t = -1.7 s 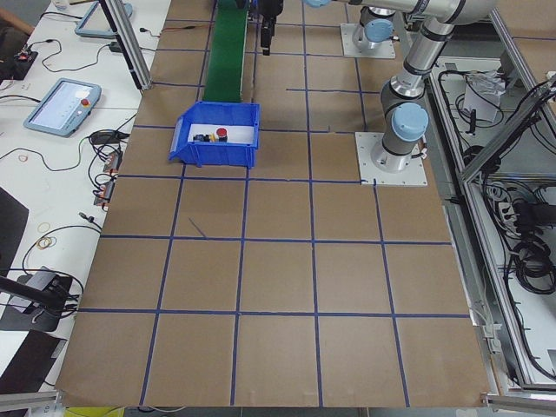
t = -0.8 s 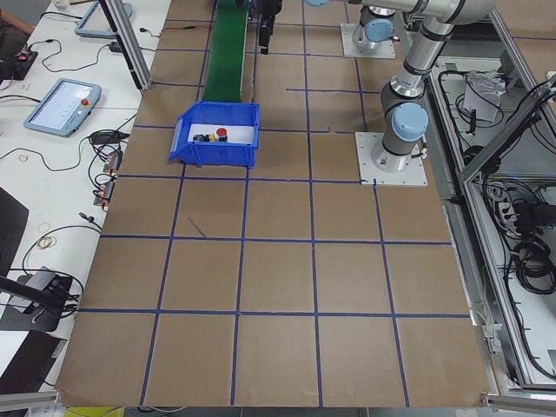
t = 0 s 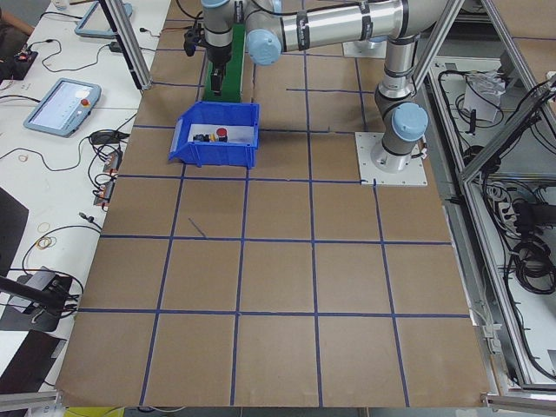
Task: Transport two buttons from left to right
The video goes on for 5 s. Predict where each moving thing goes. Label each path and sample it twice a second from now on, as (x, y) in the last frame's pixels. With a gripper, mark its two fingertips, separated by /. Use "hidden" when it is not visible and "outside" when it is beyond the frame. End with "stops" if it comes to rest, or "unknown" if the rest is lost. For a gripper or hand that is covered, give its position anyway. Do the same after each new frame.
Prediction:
yellow push button: (204, 138) (204, 138) (204, 138) (204, 138) (204, 138) (204, 138) (204, 137) (202, 135) (202, 128) (209, 104) (216, 79)
robot's left gripper: (220, 94)/(224, 75) (204, 119)/(208, 100) (196, 134)/(200, 116) (196, 139)/(198, 122) (199, 141)/(200, 125) (200, 143)/(202, 127) (201, 145)/(202, 129) (202, 143)/(202, 134) (198, 135)/(198, 128) (205, 101)/(205, 94) (215, 72)/(214, 66)

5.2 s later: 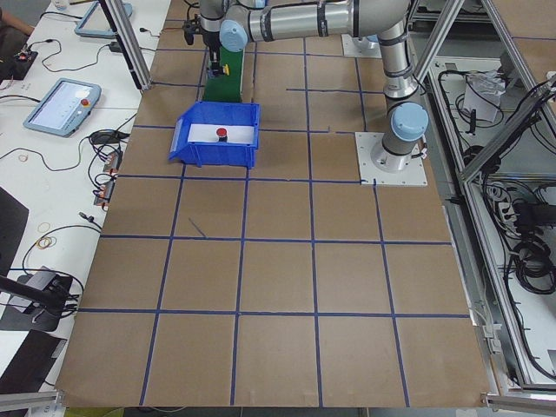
yellow push button: (218, 70) (219, 76) (219, 81) (220, 85) (220, 83) (221, 82) (221, 80) (221, 77) (222, 75) (222, 74) hidden
robot's left gripper: (215, 75)/(215, 69) (216, 89)/(215, 84) (216, 91)/(216, 85) (217, 93)/(215, 77) (213, 89)/(212, 73) (205, 98)/(206, 80) (204, 100)/(205, 82) (209, 112)/(211, 94) (217, 124)/(220, 106) (219, 131)/(222, 112) (219, 135)/(222, 118)

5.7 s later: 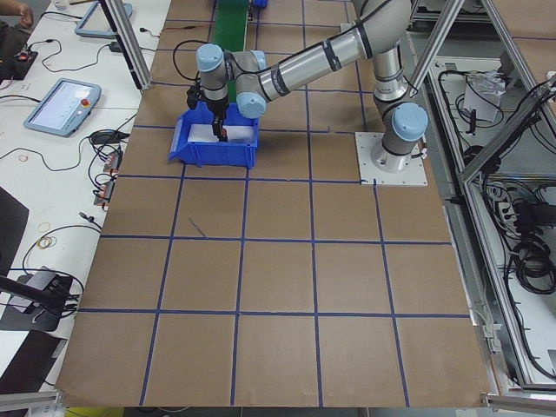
red push button: (222, 135) (222, 135) (222, 135) (222, 125) (222, 104) (221, 93) (219, 89) (217, 86) stops
robot's left gripper: (221, 139)/(224, 121) (221, 141)/(224, 123) (222, 141)/(224, 125) (219, 137)/(220, 128) (217, 118)/(217, 110) (221, 71)/(220, 63) (211, 72)/(210, 64) (217, 84)/(216, 77) (217, 86)/(216, 77) (215, 84)/(213, 67) (214, 82)/(215, 65)

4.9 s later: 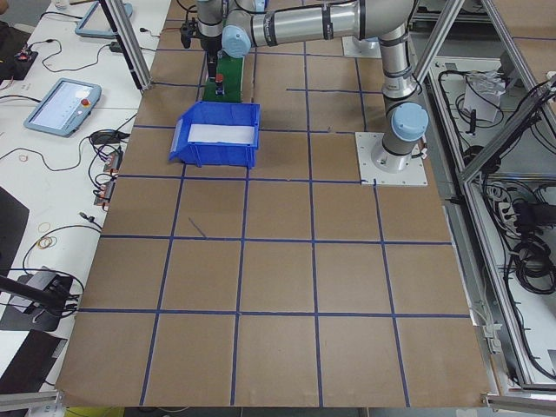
yellow push button: hidden (224, 50) (225, 48) (225, 46) (225, 45) (225, 43) (226, 41) (226, 39) (226, 38) stops
red push button: (219, 83) (220, 81) (220, 80) (220, 78) (220, 76) (221, 74) (221, 72) (221, 70) (221, 68) stops
robot's left gripper: (213, 82)/(213, 65) (226, 85)/(227, 67) (239, 79)/(239, 61) (246, 76)/(246, 59) (249, 78)/(251, 61) (251, 72)/(255, 53) (251, 73)/(255, 54) stops

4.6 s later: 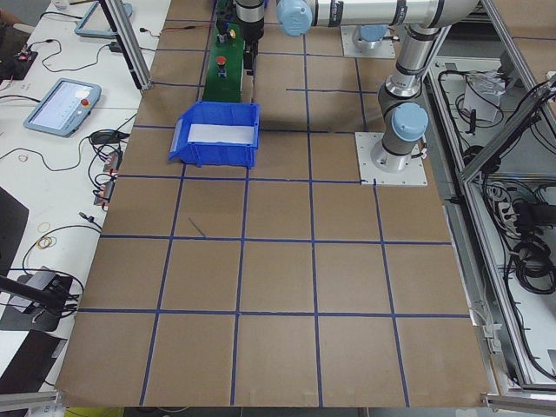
yellow push button: (226, 36) (226, 34) (227, 32) (227, 30) (227, 29) (227, 27) (227, 25) (228, 24) (228, 22) stops
red push button: (222, 66) (222, 64) (222, 62) (222, 60) (222, 58) (222, 56) (223, 54) (223, 52) (224, 50) stops
robot's right gripper: outside outside outside outside outside outside outside outside outside (218, 1)/outside (224, 9)/outside

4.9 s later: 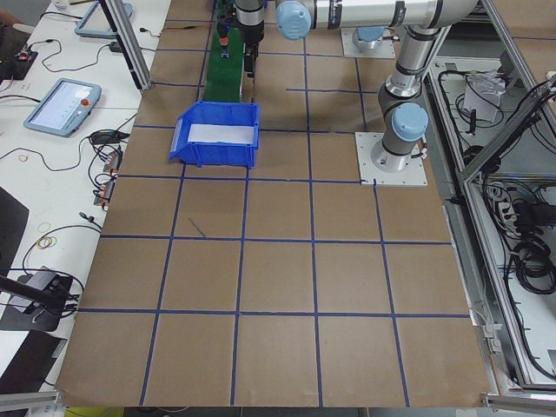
yellow push button: (228, 19) (228, 18) (228, 16) (228, 15) (228, 13) (228, 12) (229, 10) (229, 9) (229, 7) hidden hidden
red push button: (224, 47) (224, 45) (224, 43) (225, 41) (225, 40) (225, 38) (225, 36) (225, 35) (226, 34) stops
robot's right gripper: (223, 7)/outside (227, 16)/(225, 6) (227, 20)/(225, 11) (226, 23)/(224, 16) (224, 14)/(223, 10) outside outside outside outside outside outside

